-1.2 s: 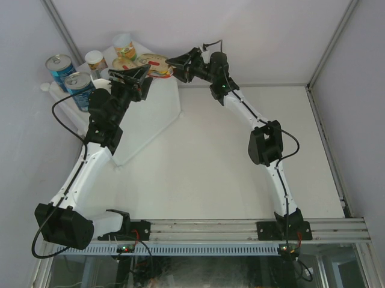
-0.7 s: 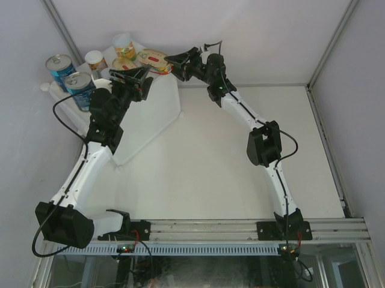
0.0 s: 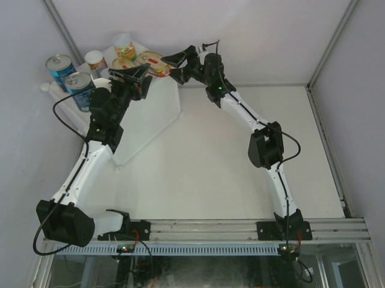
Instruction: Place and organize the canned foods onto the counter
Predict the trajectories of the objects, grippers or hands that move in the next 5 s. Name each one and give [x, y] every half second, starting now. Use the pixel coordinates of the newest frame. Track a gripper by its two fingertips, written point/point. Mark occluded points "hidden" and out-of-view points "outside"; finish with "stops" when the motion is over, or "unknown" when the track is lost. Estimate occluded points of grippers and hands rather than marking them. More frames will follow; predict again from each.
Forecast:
robot's left gripper: [150, 75]/[148, 64] [151, 76]/[149, 65] [150, 78]/[148, 67] [148, 85]/[151, 74] [173, 82]/[183, 77] [188, 81]/[199, 79] [176, 74]/[186, 72] [171, 73]/[181, 70] [168, 72]/[178, 69] [180, 71]/[193, 70] [193, 127]/[206, 131]
robot's right gripper: [162, 60]/[165, 71] [164, 67]/[170, 79] [166, 66]/[173, 78] [177, 73]/[185, 83] [219, 76]/[226, 85] [238, 80]/[242, 84] [239, 80]/[243, 84] [236, 82]/[240, 85] [235, 82]/[239, 86] [239, 84]/[246, 89] [250, 113]/[269, 120]

